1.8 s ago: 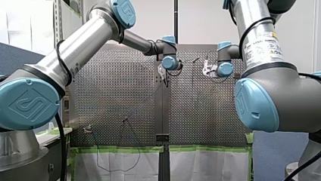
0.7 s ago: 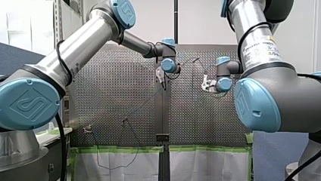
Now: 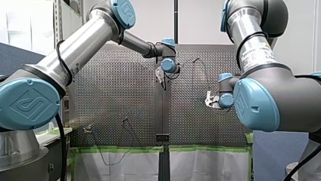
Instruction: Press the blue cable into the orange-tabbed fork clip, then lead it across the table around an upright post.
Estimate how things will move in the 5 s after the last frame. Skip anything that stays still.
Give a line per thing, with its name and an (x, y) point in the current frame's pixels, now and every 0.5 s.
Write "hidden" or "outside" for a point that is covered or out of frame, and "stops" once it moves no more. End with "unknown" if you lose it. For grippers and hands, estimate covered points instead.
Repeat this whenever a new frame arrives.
blue cable: (145, 104) (148, 102) (151, 100) (154, 99) (157, 98) (159, 97) stops
robot's left gripper: (177, 69) (177, 69) (177, 69) (176, 69) (175, 70) (174, 70) (171, 72) (167, 74) (170, 77) (170, 73) (172, 65)
robot's right gripper: (221, 105) (228, 111) (233, 118) (236, 127) (240, 133) (243, 139) stops

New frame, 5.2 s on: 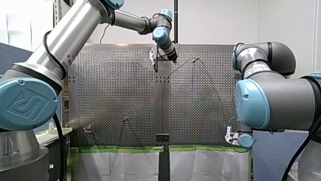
robot's left gripper: (174, 58) (184, 53) (188, 55) (187, 55) (184, 55) (184, 55) (184, 55) (180, 53) (175, 43) (168, 33) (162, 22)

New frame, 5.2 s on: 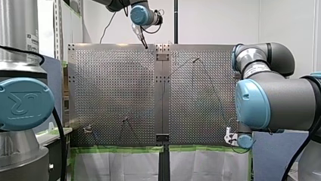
robot's left gripper: (159, 18) (157, 27) (155, 42) (151, 56) (147, 73) (142, 84) (138, 91) (133, 92) (125, 95) (117, 95) (117, 95)

